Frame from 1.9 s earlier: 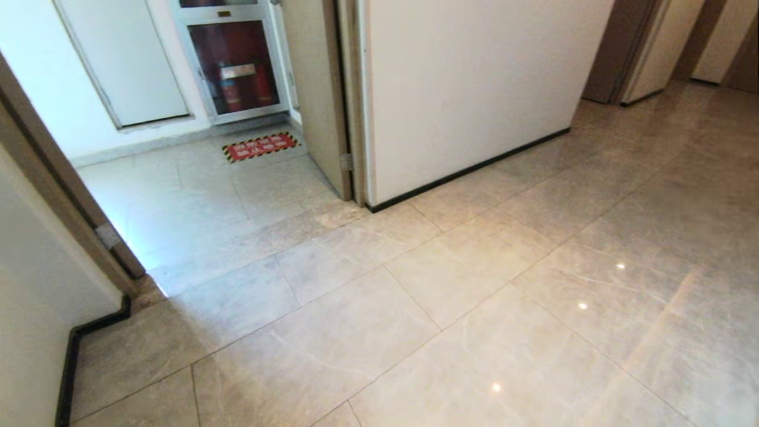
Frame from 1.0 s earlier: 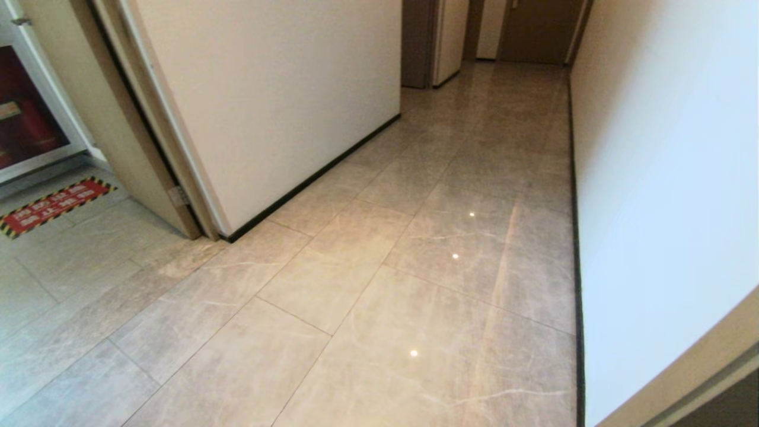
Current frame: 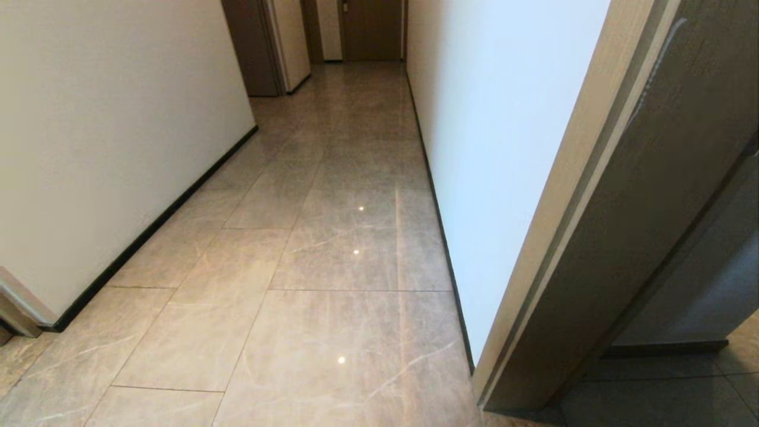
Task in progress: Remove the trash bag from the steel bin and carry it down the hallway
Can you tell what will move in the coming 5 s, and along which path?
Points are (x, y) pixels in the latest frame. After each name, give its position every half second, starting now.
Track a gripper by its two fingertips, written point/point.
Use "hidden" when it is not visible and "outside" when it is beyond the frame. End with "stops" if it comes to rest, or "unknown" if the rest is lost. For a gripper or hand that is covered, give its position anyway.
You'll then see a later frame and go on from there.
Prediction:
white plastic trash bag: hidden hidden (101, 409) (163, 356) (279, 322) (304, 357) (325, 371) (341, 374) (332, 369) (332, 363) (332, 357)
robot's left gripper: outside outside outside (145, 239)/(148, 239) (276, 248)/(278, 248) (314, 278)/(315, 278) (323, 302)/(325, 302) (332, 305)/(334, 306) (324, 297)/(335, 307) (320, 290)/(345, 310) (318, 276)/(333, 285)

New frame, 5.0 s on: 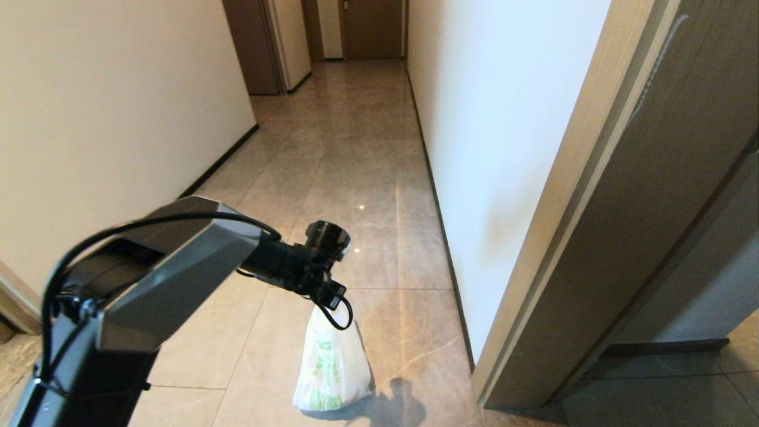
robot's left gripper: (318, 276)/(333, 285) (277, 224)/(279, 225) (223, 216)/(226, 216) (173, 227)/(176, 227) (141, 242)/(145, 243) (106, 253)/(110, 253) (61, 285)/(66, 285) (36, 308)/(41, 308) (37, 313)/(41, 313) (33, 317)/(38, 317) (31, 320)/(35, 320)

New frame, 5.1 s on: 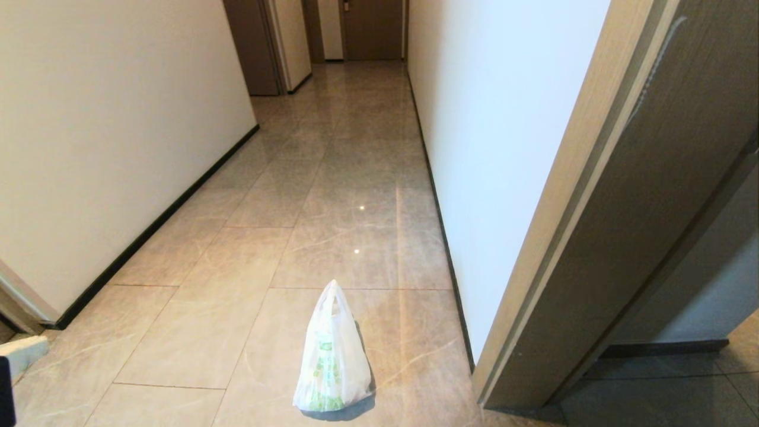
robot's left gripper: (28, 325)/(33, 325) outside/(3, 370) outside outside outside outside outside outside outside stops

